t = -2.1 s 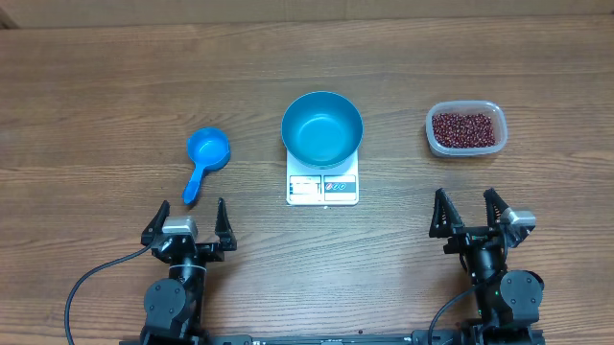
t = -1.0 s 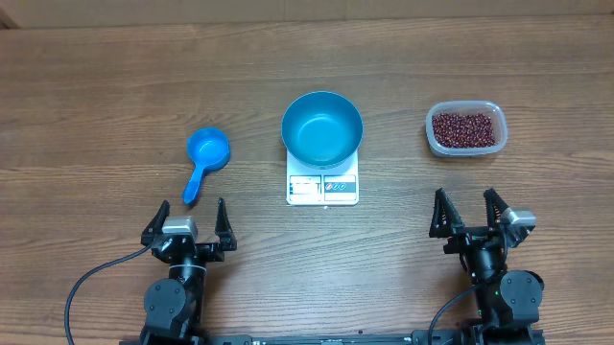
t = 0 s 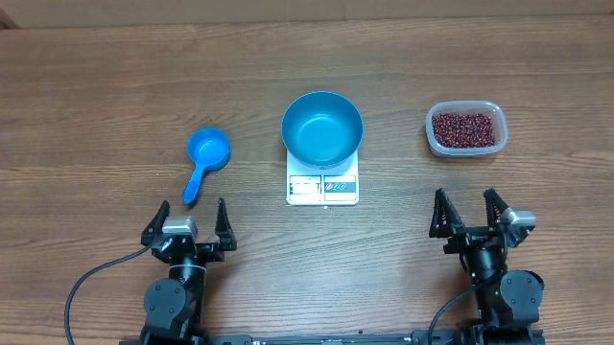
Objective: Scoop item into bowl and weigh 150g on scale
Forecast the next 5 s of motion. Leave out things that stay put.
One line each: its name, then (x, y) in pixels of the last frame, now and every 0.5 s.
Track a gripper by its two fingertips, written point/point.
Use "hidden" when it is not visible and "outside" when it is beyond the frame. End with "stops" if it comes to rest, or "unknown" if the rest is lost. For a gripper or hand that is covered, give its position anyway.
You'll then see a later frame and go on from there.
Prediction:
robot's left gripper: (170, 202)/(221, 201) (170, 202)/(221, 201) (170, 202)/(221, 201) (170, 202)/(221, 201) (169, 201)/(221, 199) (153, 200)/(213, 205) (133, 138)/(205, 141) (160, 143)/(192, 144) (151, 174)/(205, 172) (174, 187)/(221, 186) (181, 177)/(225, 180)

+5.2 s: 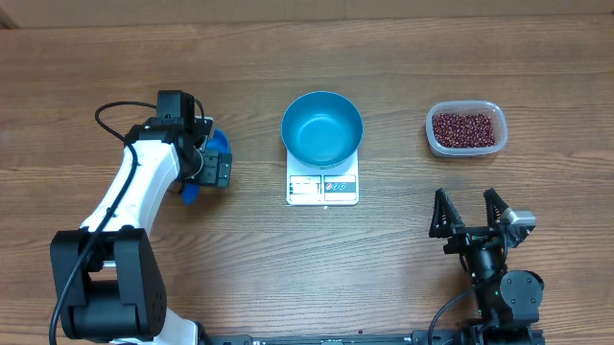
robot's left gripper: (182, 172)/(225, 175) (189, 169)/(220, 168) (189, 166)/(220, 164) (202, 180)/(231, 178) (212, 174)/(243, 171) (205, 174)/(246, 166) (221, 172)/(250, 155) (211, 172)/(238, 150) (214, 179)/(237, 159) (207, 189)/(237, 168) (210, 176)/(241, 152)

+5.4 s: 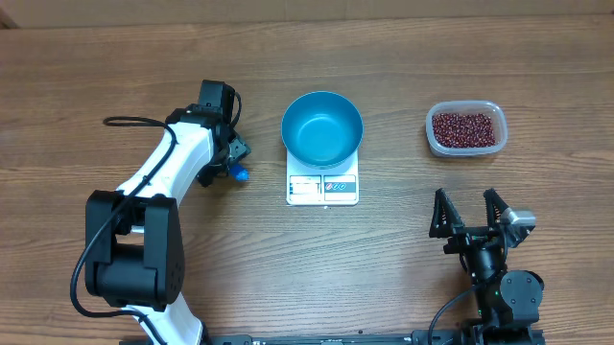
robot's left gripper: (209, 174)/(235, 154) (213, 168)/(228, 156) (213, 166)/(228, 154) (215, 163)/(227, 153) (213, 165)/(228, 155) (214, 164)/(227, 156) (211, 166)/(229, 158) (213, 163)/(227, 157) (213, 162)/(227, 156) (210, 162)/(221, 157) (219, 159)/(225, 155)

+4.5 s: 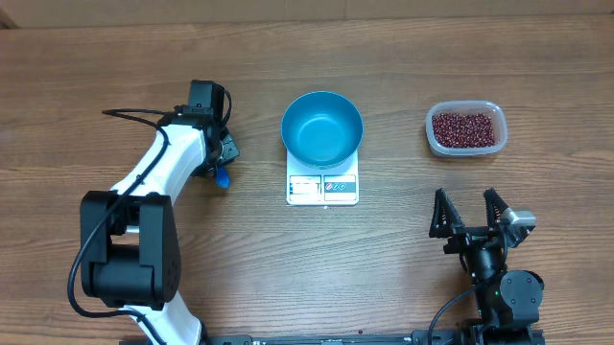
blue measuring scoop: (207, 154) (211, 152) (224, 147) (236, 189) (238, 197) (237, 196) (236, 196) (233, 193) (231, 190) (231, 183) (230, 179)
robot's left gripper: (210, 162)/(220, 157) (218, 159)/(225, 156) (206, 113)/(214, 109) (199, 134)/(225, 118) (230, 201)/(269, 187) (229, 206)/(258, 195) (231, 206)/(257, 197) (218, 186)/(242, 177) (221, 198)/(245, 190) (215, 192)/(254, 182) (221, 193)/(249, 184)

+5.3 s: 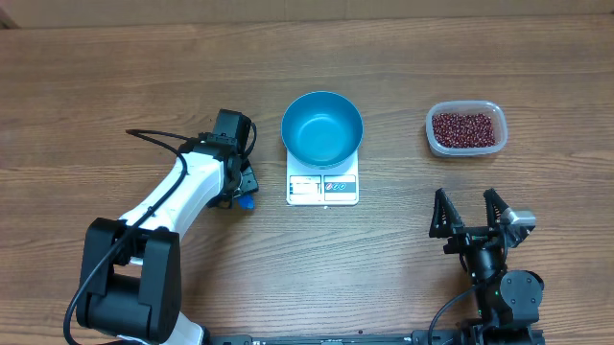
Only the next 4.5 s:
blue measuring scoop: (228, 179) (226, 178) (226, 178) (225, 178) (225, 179) (225, 181) (225, 139) (228, 87) (260, 82) (302, 68)
robot's left gripper: (220, 194)/(245, 186) (222, 184)/(235, 179) (224, 183)/(233, 179) (223, 185)/(235, 180) (224, 183)/(237, 179) (229, 188)/(235, 186) (230, 141)/(236, 139) (243, 106)/(248, 101) (267, 99)/(269, 93) (321, 85)/(323, 78)
robot's right gripper: (441, 191)/(486, 191) (441, 191)/(486, 191) (441, 191)/(486, 191) (441, 191)/(486, 191) (441, 191)/(486, 191) (441, 191)/(486, 191) (441, 191)/(486, 191) (441, 191)/(486, 191) (439, 191)/(483, 186) (461, 130)/(514, 136)

